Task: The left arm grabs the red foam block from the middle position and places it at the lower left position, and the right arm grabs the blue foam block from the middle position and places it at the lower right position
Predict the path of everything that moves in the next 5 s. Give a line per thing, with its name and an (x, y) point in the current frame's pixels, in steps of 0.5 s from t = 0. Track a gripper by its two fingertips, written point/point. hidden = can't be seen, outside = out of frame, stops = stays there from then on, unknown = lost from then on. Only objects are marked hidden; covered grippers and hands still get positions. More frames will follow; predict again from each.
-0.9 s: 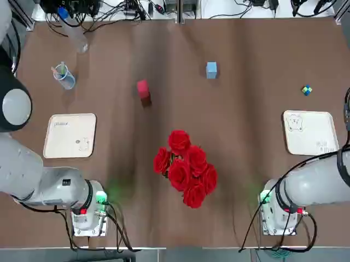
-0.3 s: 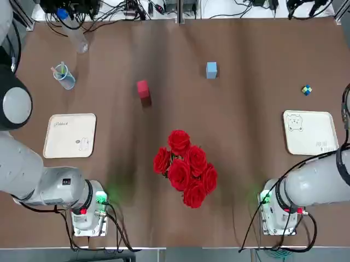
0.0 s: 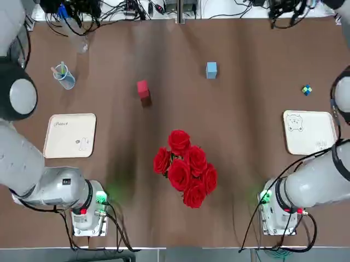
red foam block: (143, 89) (143, 89) (143, 89) (143, 89) (143, 89) (143, 89) (143, 89) (144, 90) (144, 89) (128, 68) (94, 73)
blue foam block: (212, 70) (212, 70) (212, 70) (212, 70) (212, 70) (212, 71) (225, 48) (262, 25) (297, 19) (323, 31) (339, 65)
left gripper: (61, 26)/(81, 25) (106, 46)/(123, 43) (125, 66)/(142, 62) (135, 81)/(149, 76) (134, 85)/(148, 80) (134, 86)/(148, 81) (134, 88)/(148, 83) (137, 93)/(150, 90) (138, 93)/(150, 89) (121, 70)/(135, 67) (86, 75)/(101, 72)
right gripper: (272, 28)/(291, 25) (230, 42)/(246, 45) (214, 57)/(229, 60) (205, 65)/(219, 68) (205, 68)/(218, 71) (207, 68)/(218, 70) (220, 44)/(231, 45) (256, 19)/(270, 20) (292, 15)/(306, 14) (318, 28)/(330, 29) (336, 63)/(346, 66)

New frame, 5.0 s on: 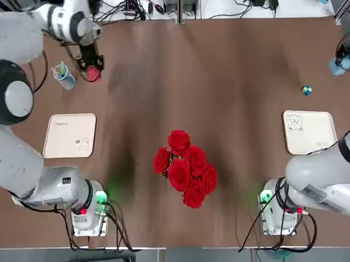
red foam block: (94, 73) (70, 90) (51, 106) (52, 116) (55, 122) stops
blue foam block: (339, 65) (333, 87) (328, 106) (328, 116) (325, 127) stops
left gripper: (86, 75)/(101, 72) (63, 92)/(76, 91) (44, 108)/(57, 108) (46, 116)/(58, 118) (46, 120)/(59, 124) (42, 109)/(57, 112) (38, 66)/(55, 65) (55, 37)/(75, 34) (62, 22)/(81, 21) (56, 18)/(76, 18) (54, 17)/(74, 17)
right gripper: (336, 63)/(346, 66) (330, 85)/(339, 87) (325, 104)/(333, 106) (325, 116)/(333, 117) (324, 122)/(334, 124) (329, 111)/(339, 111) (333, 68)/(347, 66) (314, 35)/(331, 29) (304, 13)/(323, 9) (298, 5)/(318, 3) (298, 3)/(317, 0)

